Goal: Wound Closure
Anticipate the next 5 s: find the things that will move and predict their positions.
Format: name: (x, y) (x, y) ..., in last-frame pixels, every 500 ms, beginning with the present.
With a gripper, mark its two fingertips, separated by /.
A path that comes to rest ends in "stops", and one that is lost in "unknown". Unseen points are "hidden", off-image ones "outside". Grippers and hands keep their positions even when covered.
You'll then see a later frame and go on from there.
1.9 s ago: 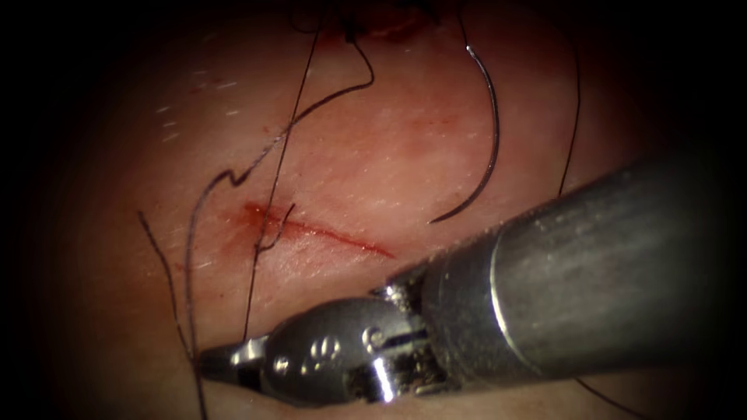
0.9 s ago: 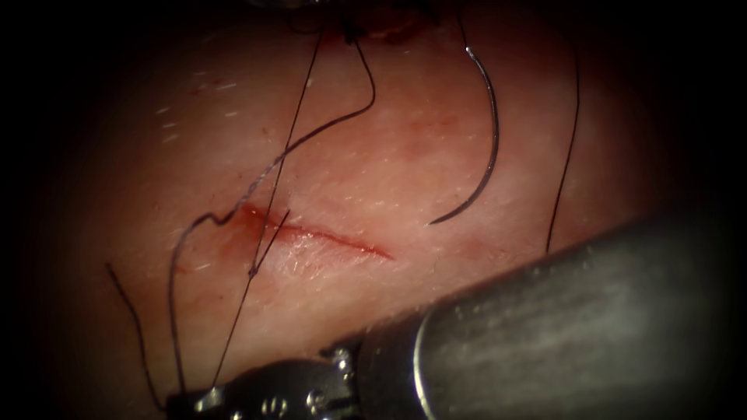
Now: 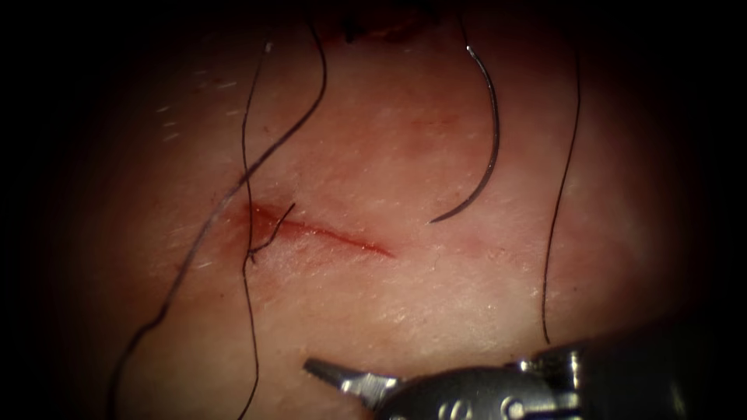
black suture thread: (247, 243) (250, 239) (250, 239) (252, 239) (253, 239) (253, 245) (252, 251) (229, 309) (239, 328) (249, 341) (240, 343)
left gripper: outside outside outside outside outside outside (222, 33)/(226, 44) outside outside (216, 288)/(228, 412) outside
right gripper: (306, 364)/(292, 418) (385, 285)/(357, 371) (287, 190)/(245, 261) (256, 155)/(210, 215) (205, 147)/(159, 205) (189, 170)/(161, 206) (172, 194)/(163, 207) (306, 198)/(271, 266) (399, 231)/(363, 302) (409, 248)/(374, 319) (402, 260)/(367, 330)

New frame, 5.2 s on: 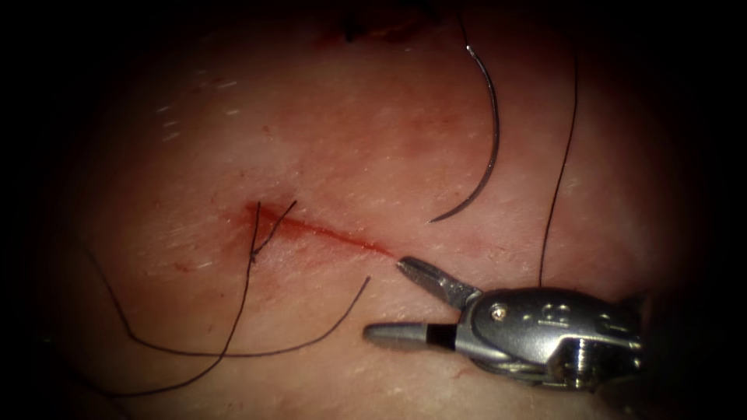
black suture thread: (226, 346) (231, 343) (232, 342) (236, 344) (225, 335) (218, 331) (217, 334) (219, 323) (216, 290) (189, 255) (173, 229)
left gripper: outside outside outside (267, 179)/(297, 310) (256, 322)/(278, 394) (217, 364)/(237, 418) (217, 387)/(225, 413) (220, 392)/(220, 400) (210, 358)/(210, 370) (184, 274)/(184, 287) (173, 213)/(173, 227)
right gripper: (399, 262)/(363, 334) (386, 267)/(349, 338) (385, 266)/(348, 337) (383, 265)/(347, 336) (373, 268)/(337, 339) (369, 270)/(333, 342) (370, 273)/(333, 345) (368, 274)/(332, 346) (356, 267)/(320, 341) (309, 237)/(273, 314) (259, 207)/(224, 282)

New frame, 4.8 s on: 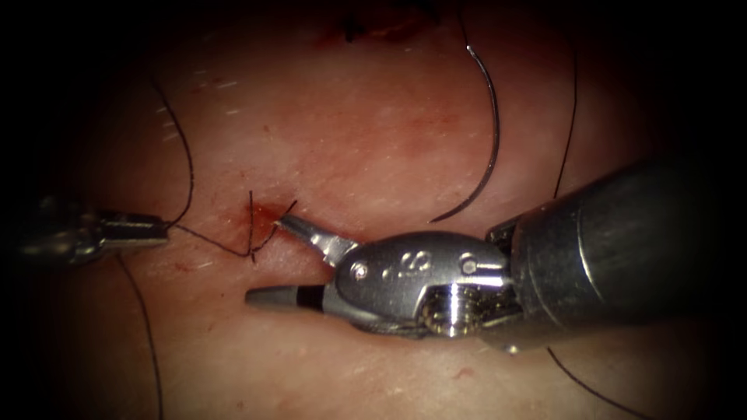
black suture thread: (173, 233) (173, 222) (175, 217) (175, 218) (134, 217) (119, 224) (137, 238) (156, 251) (149, 245) (126, 226) (135, 232)
left gripper: (168, 224)/(168, 238) (181, 197)/(181, 211) (189, 196)/(189, 210) (197, 201)/(197, 215) (148, 190)/(147, 205) (118, 175)/(127, 214) (125, 165)/(152, 243) (132, 154)/(177, 272) (140, 158)/(174, 250) (148, 173)/(154, 195) (117, 156)/(162, 220)
right gripper: (280, 219)/(245, 297) (228, 188)/(193, 259) (187, 181)/(154, 249) (171, 202)/(155, 236) (196, 203)/(175, 255) (248, 203)/(217, 281) (304, 215)/(272, 295) (360, 226)/(326, 308) (375, 233)/(340, 315) (363, 235)/(327, 318) (349, 240)/(313, 323)

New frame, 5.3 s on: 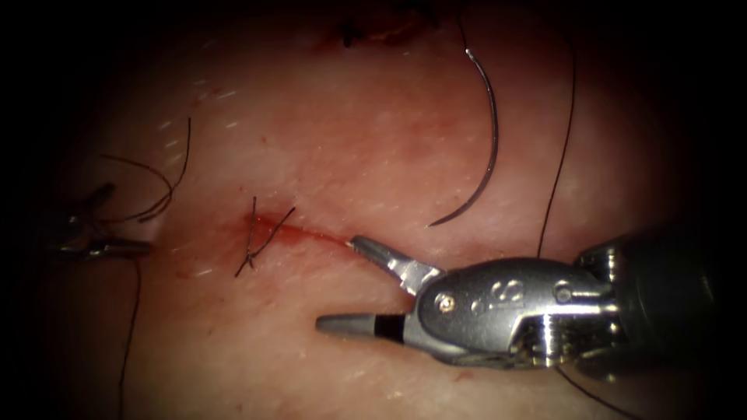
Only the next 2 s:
black suture thread: (138, 239) (119, 257) (117, 275) (114, 294) (112, 309)
left gripper: (113, 188)/(152, 249) outside outside outside (268, 174)/(270, 282)
right gripper: (351, 240)/(316, 323) (351, 240)/(316, 323) (407, 218)/(381, 306) (463, 195)/(446, 288) (508, 177)/(497, 274)

